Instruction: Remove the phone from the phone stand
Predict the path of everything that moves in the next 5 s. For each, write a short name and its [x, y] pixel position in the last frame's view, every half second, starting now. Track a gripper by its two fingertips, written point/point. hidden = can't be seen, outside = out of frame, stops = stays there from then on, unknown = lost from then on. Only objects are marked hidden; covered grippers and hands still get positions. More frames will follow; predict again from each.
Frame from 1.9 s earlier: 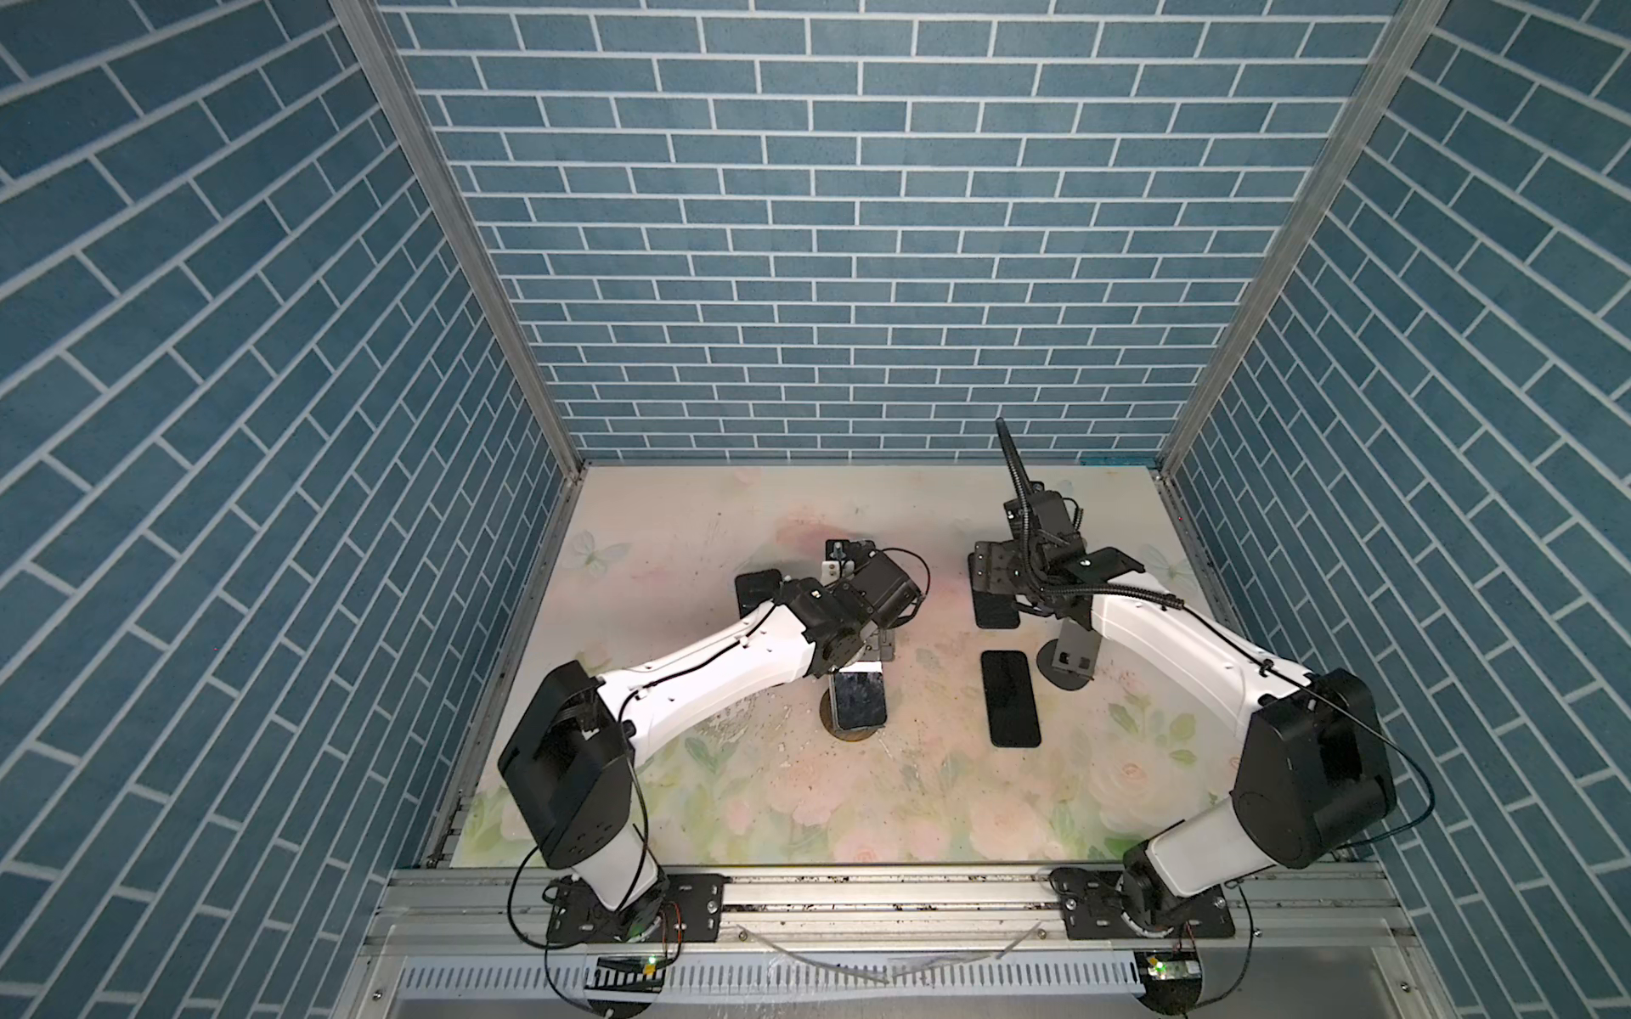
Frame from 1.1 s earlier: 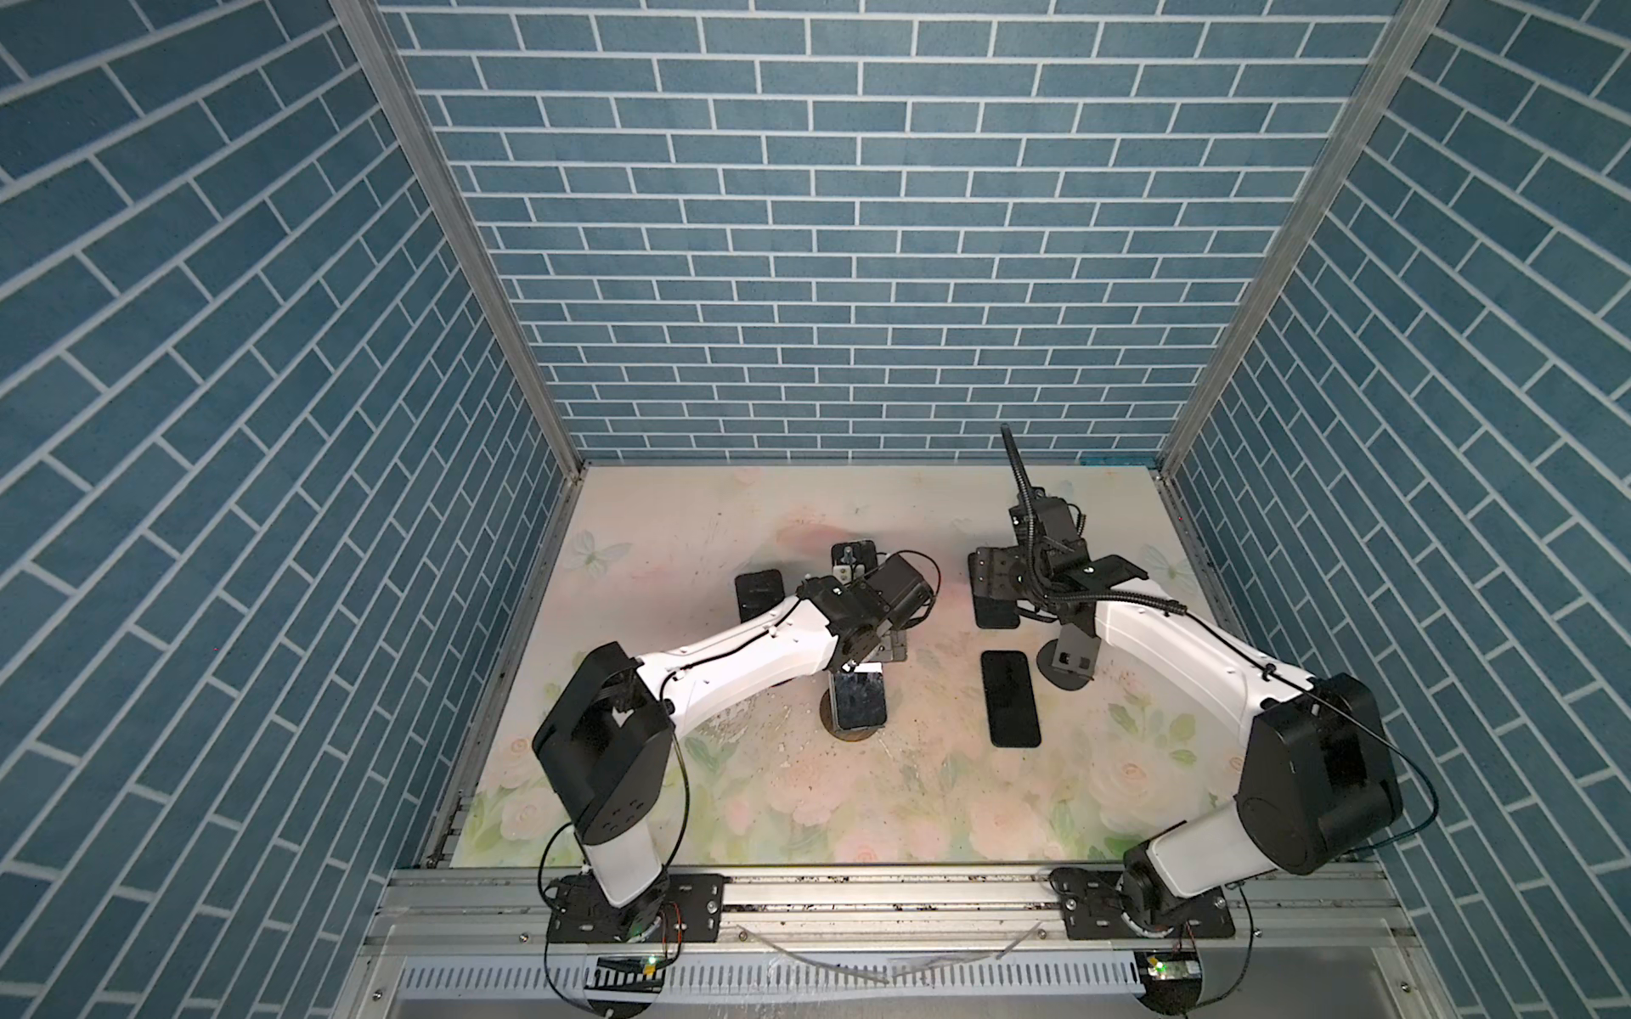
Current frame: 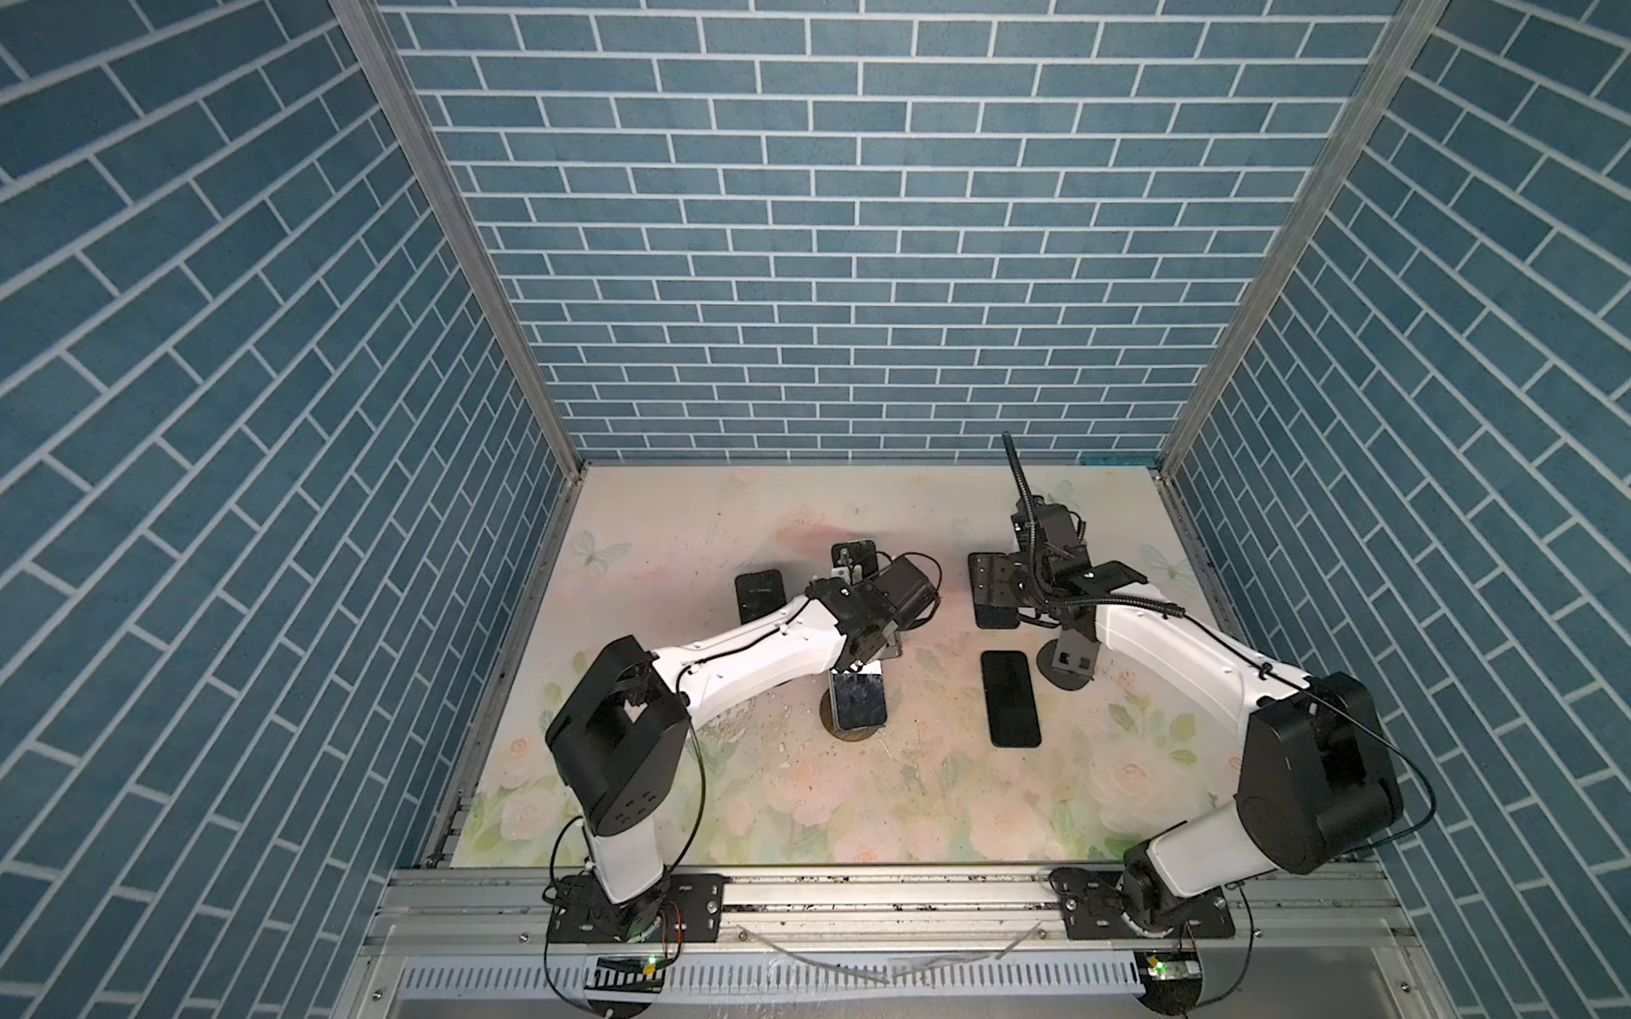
black smartphone: [859, 683] [859, 683] [854, 678] [854, 670] [850, 659] [815, 653] [727, 669] [680, 673] [685, 647] [696, 633] [702, 632]
robot's left gripper: [827, 639]/[876, 632] [827, 638]/[876, 632] [823, 630]/[873, 625] [828, 623]/[879, 622] [826, 612]/[878, 611] [795, 605]/[850, 602] [681, 619]/[735, 603] [643, 634]/[693, 616] [654, 611]/[701, 597] [679, 590]/[723, 586] [686, 602]/[729, 599]

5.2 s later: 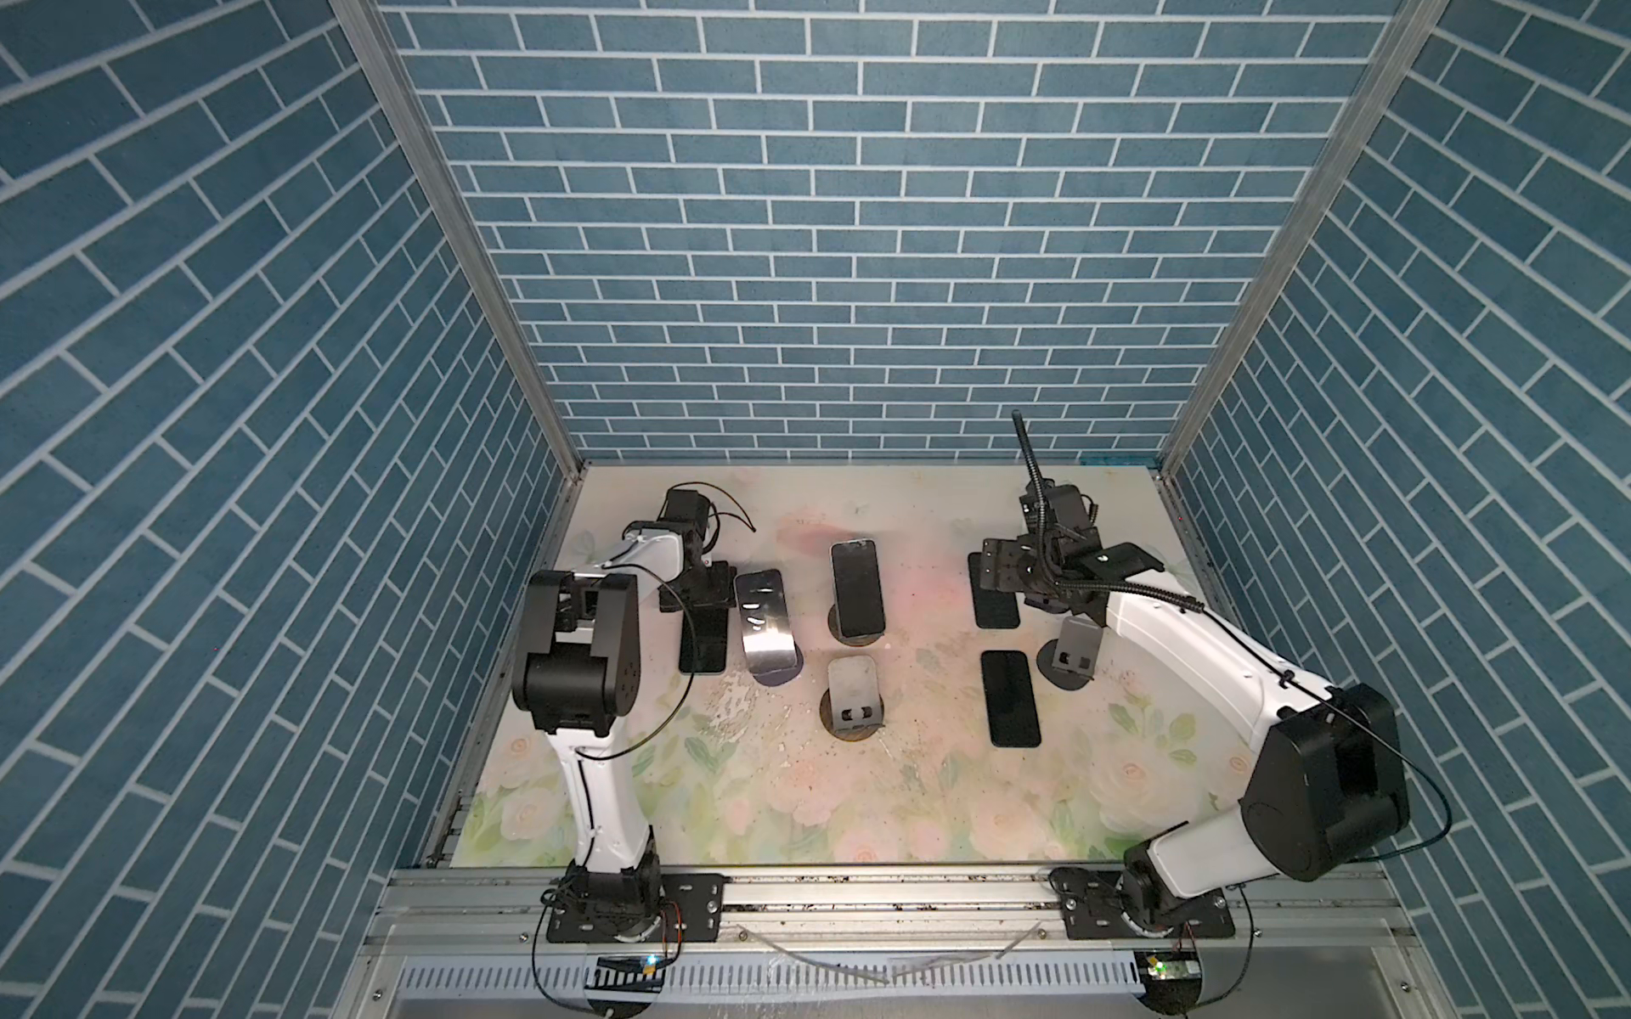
robot's left gripper: [687, 604]/[730, 600] [687, 602]/[729, 599] [683, 604]/[727, 601] [680, 603]/[727, 600] [672, 588]/[723, 584] [643, 595]/[707, 582] [654, 579]/[718, 564] [675, 604]/[738, 588] stops
robot's right gripper: [985, 560]/[1041, 565] [986, 560]/[1041, 565] [986, 561]/[1042, 565] [985, 561]/[1041, 566] [981, 565]/[1036, 568] [964, 572]/[1019, 573] [923, 591]/[978, 588] [868, 631]/[923, 619] [823, 660]/[878, 642] [826, 682]/[880, 664] [827, 684]/[869, 670]

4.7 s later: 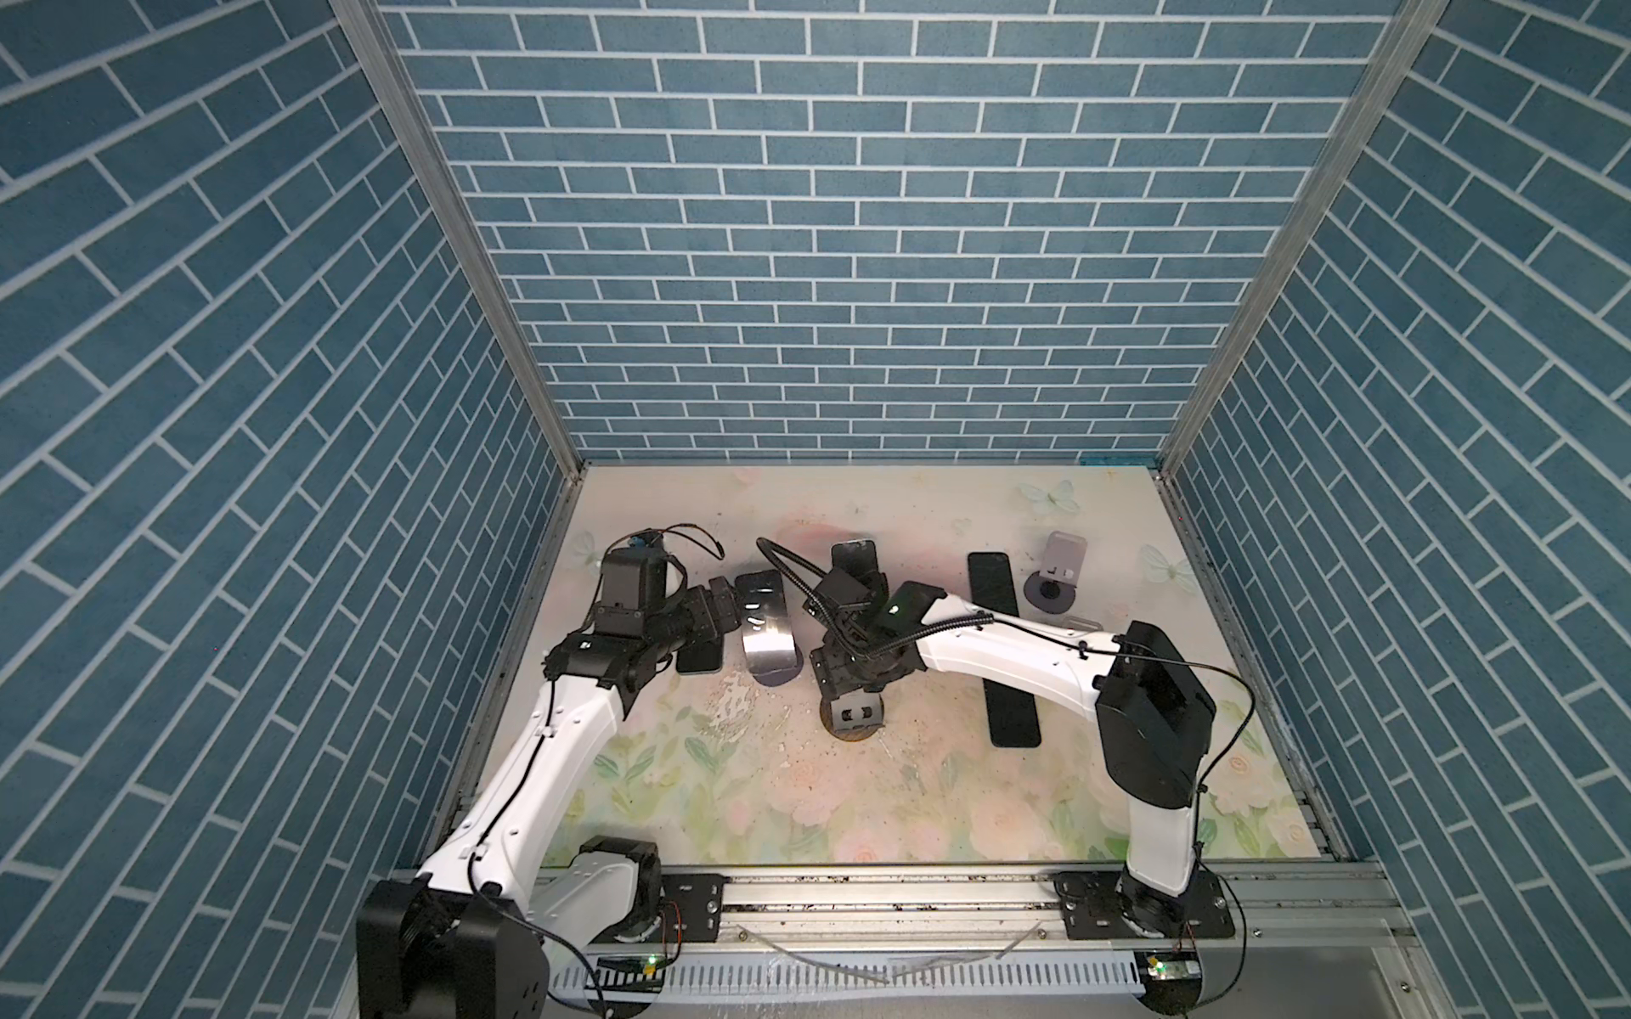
grey phone stand with wooden base: [854, 698] [854, 698] [887, 674] [937, 634] [1007, 595] [1082, 559] [1131, 559] [1141, 588] [1134, 606] [1129, 630] [1131, 637]
robot's left gripper: [678, 615]/[738, 595] [678, 615]/[738, 595] [683, 613]/[742, 594] [707, 601]/[767, 589] [740, 584]/[800, 583] [747, 572]/[806, 571] [751, 567]/[811, 567] [761, 565]/[821, 568] stops
robot's right gripper: [823, 683]/[873, 667] [827, 683]/[868, 671] [856, 671]/[898, 659] [913, 616]/[955, 609] [970, 558]/[1013, 557] [1060, 520]/[1104, 529] [1130, 535]/[1175, 551] [1126, 565]/[1168, 582] [1121, 577]/[1162, 596] [1118, 598]/[1159, 619] [1120, 606]/[1160, 627]

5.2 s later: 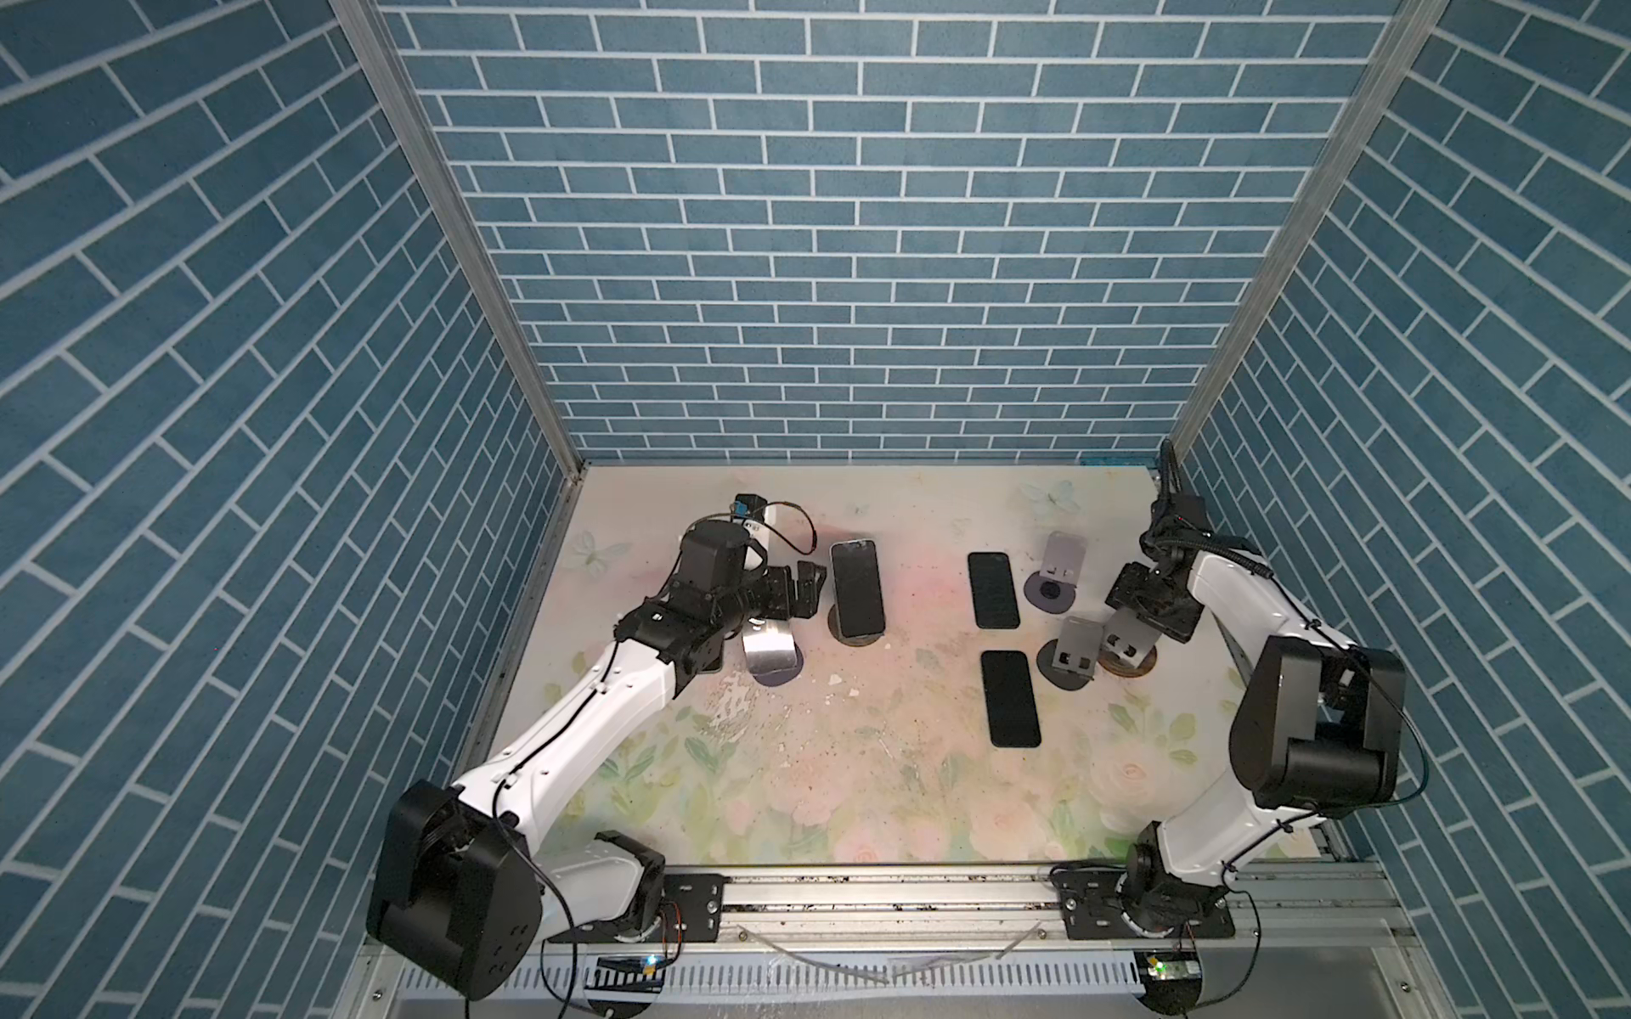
robot's left gripper: [765, 567]/[825, 572] [765, 567]/[825, 573] [763, 565]/[824, 572] [745, 561]/[810, 565] [726, 571]/[793, 572] [716, 568]/[784, 568] stops
robot's right gripper: [1119, 605]/[1162, 628] [1114, 598]/[1172, 628] [1093, 547]/[1157, 568] [1011, 539]/[1072, 546] [911, 555]/[968, 548] [860, 549]/[915, 536] [832, 558]/[886, 541] [825, 566]/[876, 549] stops

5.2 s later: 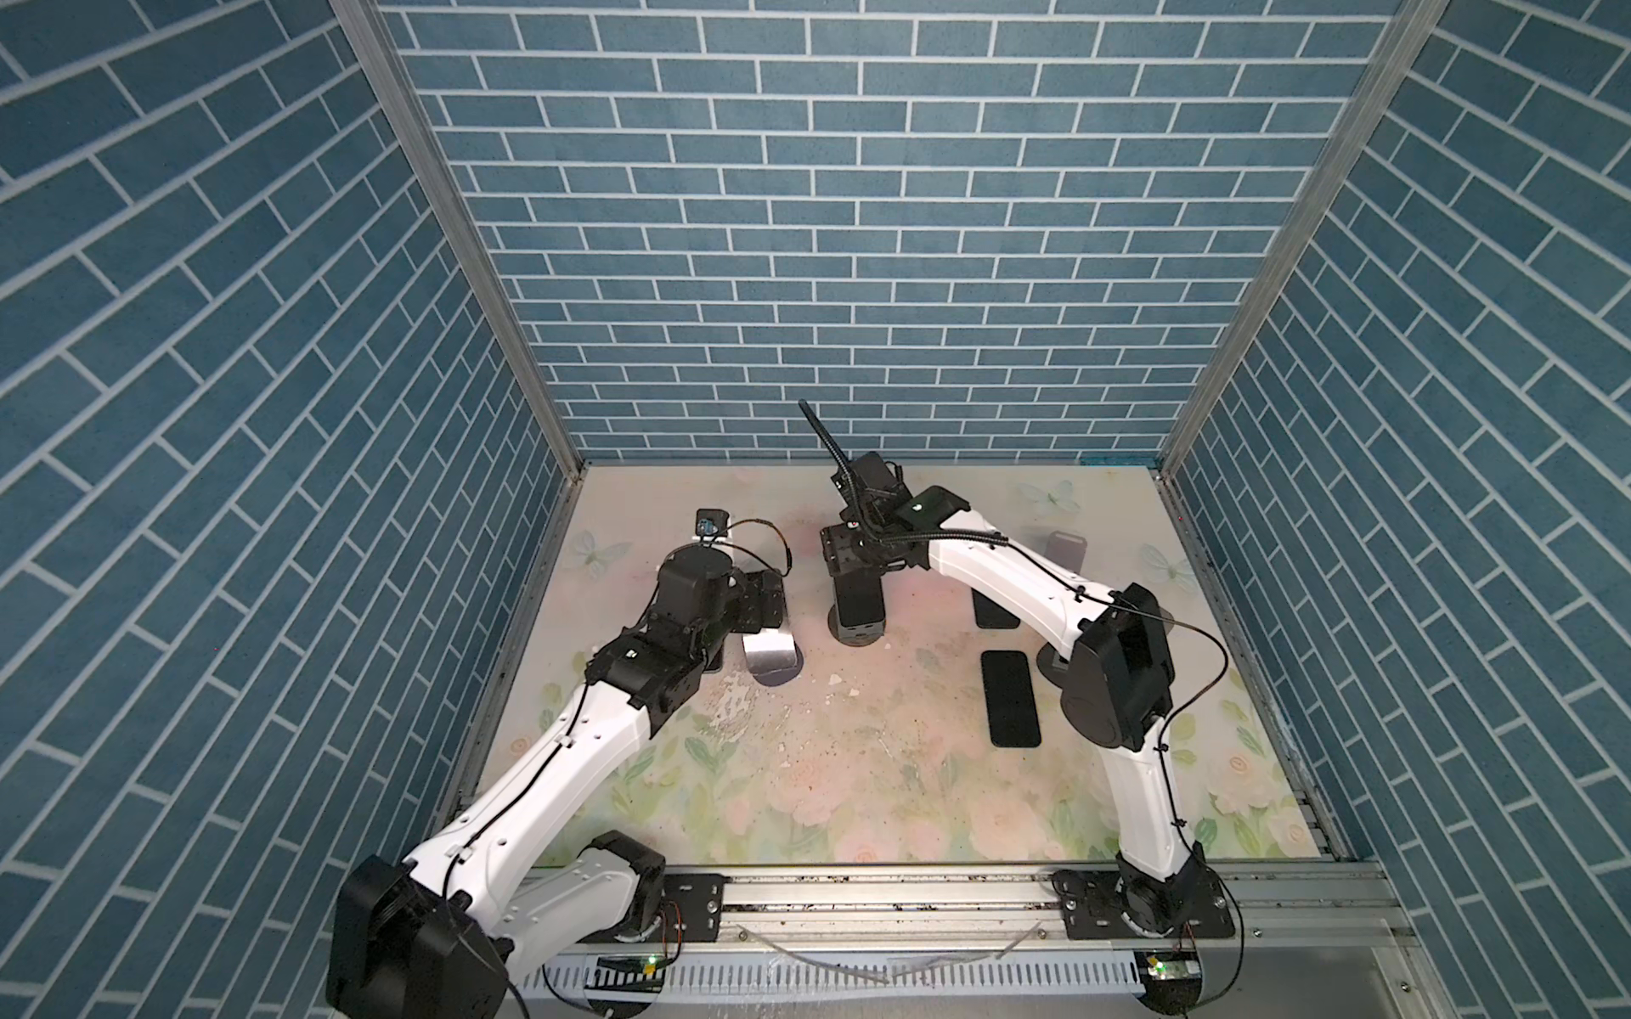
black smartphone: [856, 578] [887, 566] [935, 574] [940, 587] [944, 595] [946, 601] [942, 610] stops
robot's left gripper: [708, 571]/[777, 575] [721, 573]/[788, 578] [732, 574]/[797, 579] [735, 572]/[800, 578] [736, 572]/[801, 578] [737, 573]/[802, 579] [737, 574]/[802, 579] [738, 575]/[803, 581] [738, 575]/[803, 580] [740, 569]/[805, 574] [727, 567]/[794, 568]
robot's right gripper: [827, 553]/[868, 544] [862, 540]/[904, 533] [910, 551]/[952, 547] [912, 561]/[952, 558] [919, 569]/[958, 566] [921, 572]/[960, 571] [922, 587]/[957, 586] [925, 579]/[952, 578] [921, 579]/[956, 578] [915, 576]/[958, 576] [917, 563]/[964, 562]

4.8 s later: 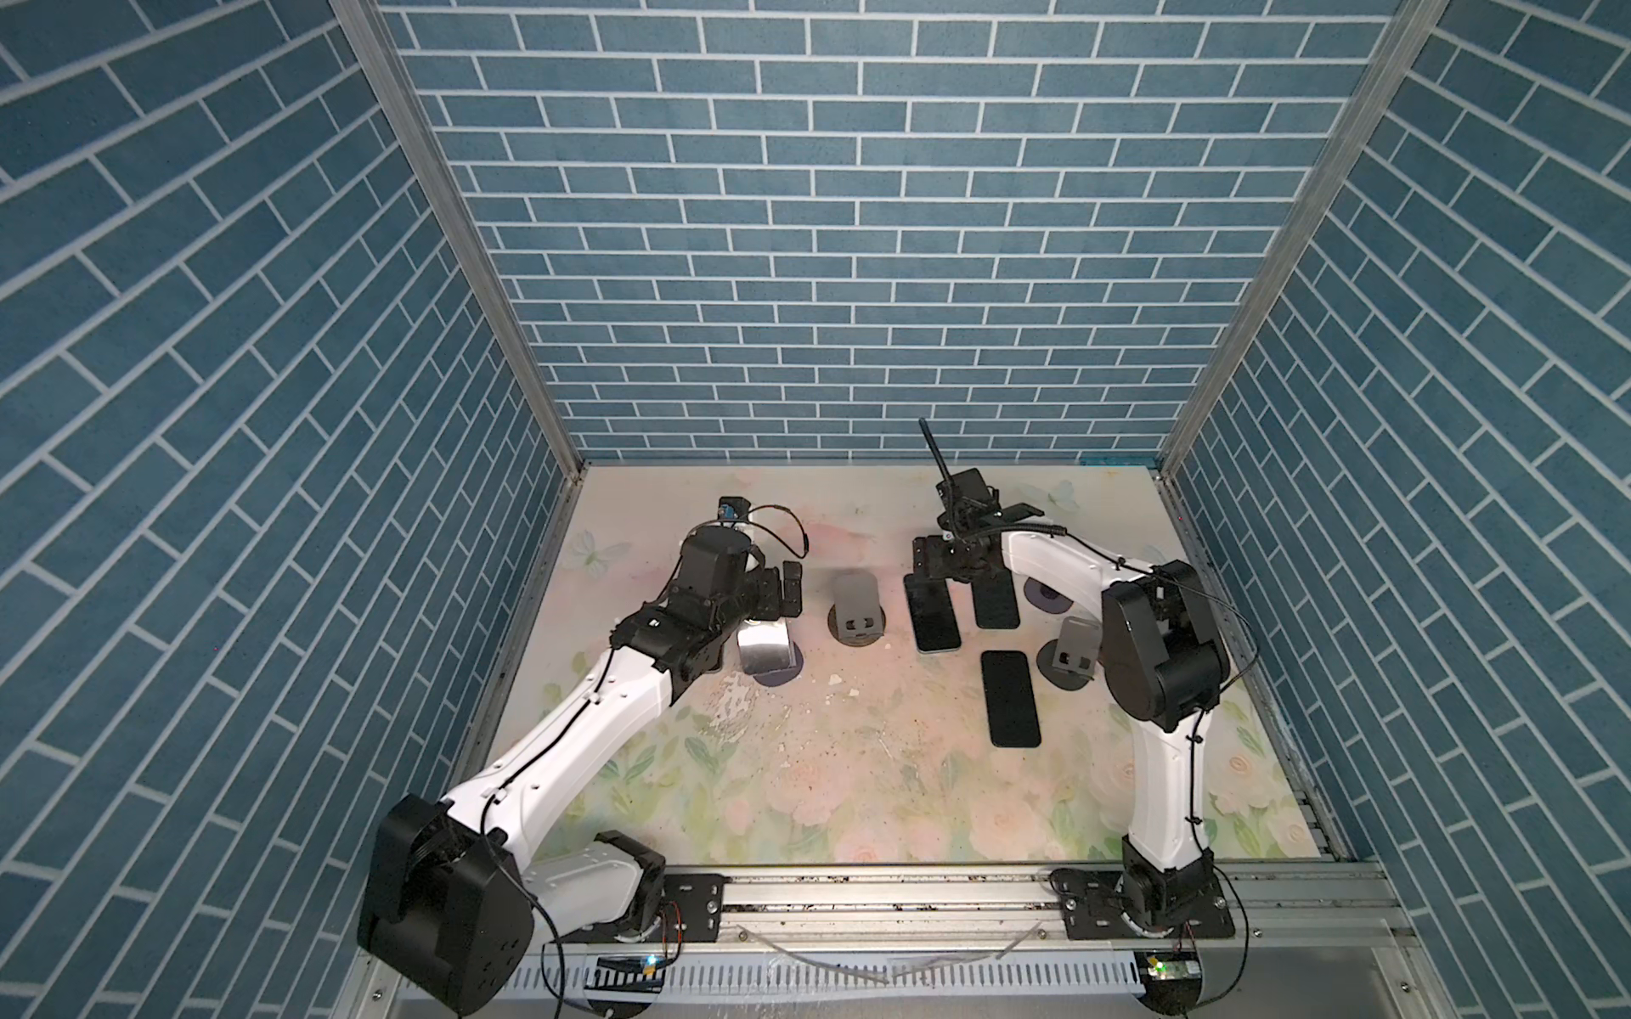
glossy black smartphone: [765, 619] [765, 619] [765, 619] [765, 619] [765, 619] [765, 619] [760, 617] [764, 615] [790, 632] [830, 672] [846, 707]
robot's left gripper: [734, 567]/[800, 569] [722, 574]/[789, 572] [719, 594]/[785, 588] [726, 594]/[790, 588] [733, 597]/[786, 593] [738, 594]/[785, 590] [734, 593]/[782, 589] [732, 581]/[781, 576] [766, 597]/[816, 593] [809, 635]/[860, 638] [827, 671]/[876, 672]
robot's right gripper: [914, 568]/[960, 568] [929, 558]/[978, 558] [938, 561]/[989, 561] [942, 571]/[993, 571] [943, 573]/[995, 572] [944, 573]/[996, 571] [945, 577]/[997, 575] [944, 577]/[997, 574] [950, 578]/[1003, 576] [959, 585]/[1013, 583] [974, 593]/[1030, 591]

